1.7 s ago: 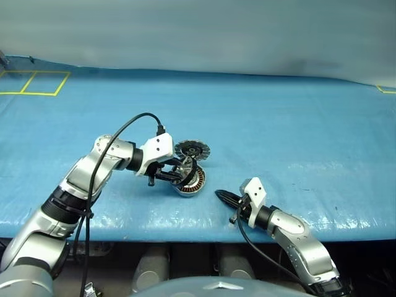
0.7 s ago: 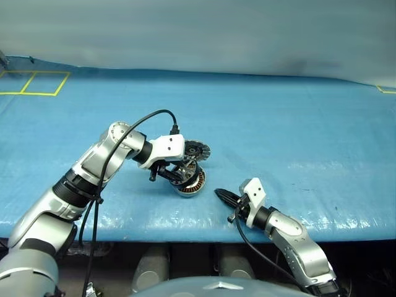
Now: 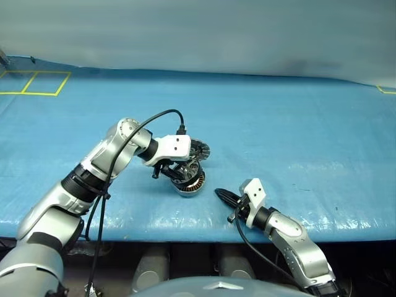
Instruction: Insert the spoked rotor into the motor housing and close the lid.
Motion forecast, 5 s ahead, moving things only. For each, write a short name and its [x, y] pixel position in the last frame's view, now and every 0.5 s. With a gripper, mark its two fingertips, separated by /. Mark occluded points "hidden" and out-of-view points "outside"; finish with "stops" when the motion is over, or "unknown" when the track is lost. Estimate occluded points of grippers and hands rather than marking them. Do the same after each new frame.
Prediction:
left gripper: [183, 179]/[185, 165] [183, 182]/[185, 172] [184, 186]/[185, 178] [185, 188]/[186, 183] [189, 184]/[189, 182] [182, 178]/[181, 176] [175, 176]/[174, 174] [169, 170]/[167, 168] [160, 138]/[159, 136] [186, 121]/[185, 119] [194, 141]/[194, 139]
right gripper: [215, 191]/[216, 189] [214, 192]/[215, 190] [213, 193]/[214, 191] [212, 194]/[213, 192] [215, 193]/[216, 191] [208, 181]/[210, 178] [194, 174]/[195, 171] [184, 177]/[185, 175] [194, 187]/[196, 185] [207, 191]/[209, 188] [212, 192]/[213, 190]

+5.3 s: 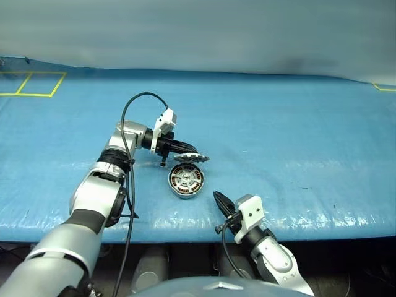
round metal lid: [191, 158] [188, 175] [188, 178] [190, 177] [191, 177] [189, 177] stops
left gripper: [197, 153]/[197, 151] [195, 170]/[196, 169] [190, 181]/[192, 179] [188, 176]/[188, 174] [176, 177]/[175, 175] [176, 180]/[175, 178] [171, 179]/[170, 176] [170, 178]/[169, 176] [171, 178]/[169, 175] stops
right gripper: [213, 193]/[215, 191] [213, 194]/[215, 192] [219, 184]/[221, 183] [207, 172]/[220, 160] [179, 181]/[194, 160] [179, 180]/[191, 163] [176, 181]/[188, 164] [174, 181]/[186, 163] [172, 180]/[184, 163] [173, 182]/[184, 164] [174, 183]/[185, 164]

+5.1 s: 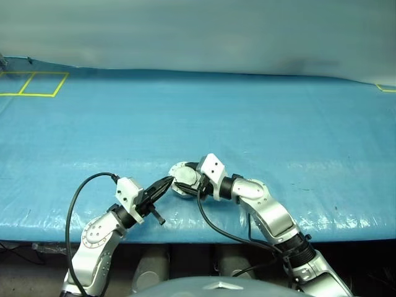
left gripper: [174, 178]/[173, 176] [175, 179]/[174, 176] [176, 178]/[175, 176] [178, 179]/[176, 177] [172, 175]/[171, 172] [168, 170]/[167, 168] [170, 169]/[168, 167] [173, 174]/[172, 171] [177, 174]/[176, 172] [179, 174]/[179, 172] [180, 174]/[180, 171]
right gripper: [174, 183]/[185, 164] [175, 182]/[186, 164] [175, 185]/[185, 165] [176, 186]/[184, 166] [176, 185]/[185, 165] [176, 184]/[185, 165] [176, 184]/[186, 165] [177, 184]/[186, 165] [181, 189]/[192, 168] [187, 196]/[200, 173] [190, 194]/[199, 185]

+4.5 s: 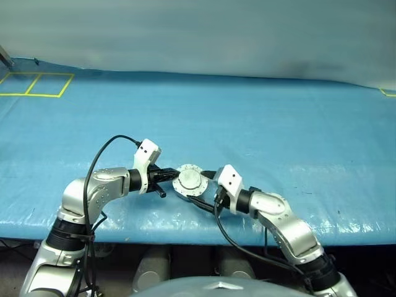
round motor housing: [190, 184] [190, 184] [190, 184] [190, 184] [190, 184] [188, 183] [188, 182] [191, 182] [188, 181] [188, 178] [189, 165]
round metal lid: [190, 181] [190, 180] [191, 180] [191, 180] [191, 180] [188, 180] [188, 179] [191, 179] [188, 178] [188, 175] [189, 163]
left gripper: [179, 174]/[179, 172] [180, 174]/[180, 171] [180, 173]/[181, 170] [180, 173]/[181, 170] [180, 173]/[181, 170] [178, 173]/[178, 170] [177, 173]/[178, 171] [179, 174]/[180, 171] [177, 173]/[178, 170] [174, 170]/[175, 167] [163, 159]/[164, 155]
right gripper: [187, 196]/[200, 173] [190, 194]/[199, 185] [194, 191]/[197, 197] [189, 186]/[194, 194] [190, 186]/[196, 196] [194, 190]/[198, 197] [195, 187]/[199, 195] [196, 182]/[200, 192] [196, 183]/[200, 192] [196, 181]/[200, 190] [198, 169]/[201, 178]

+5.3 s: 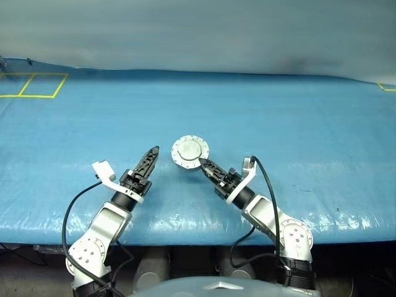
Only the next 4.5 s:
round motor housing: [190, 154] [196, 135] [186, 134] [177, 145] [168, 156] [156, 146] [148, 128] [151, 121] [144, 128] [150, 129]
round metal lid: [190, 152] [196, 133] [186, 131] [177, 142] [168, 153] [156, 142] [148, 125] [151, 118] [144, 125] [150, 124]
left gripper: [158, 150]/[158, 146] [165, 158]/[164, 145] [170, 161]/[166, 147] [169, 161]/[168, 147] [168, 161]/[169, 147] [157, 148]/[158, 134] [150, 130]/[151, 117] [154, 121]/[156, 106] [144, 138]/[147, 129] [148, 164]/[130, 157]
right gripper: [199, 158]/[202, 168] [203, 139]/[205, 150] [194, 137]/[198, 148] [186, 147]/[191, 157] [179, 156]/[183, 166] [192, 162]/[207, 162] [194, 180]/[215, 170] [194, 186]/[216, 174] [195, 185]/[216, 173] [206, 184]/[227, 172]

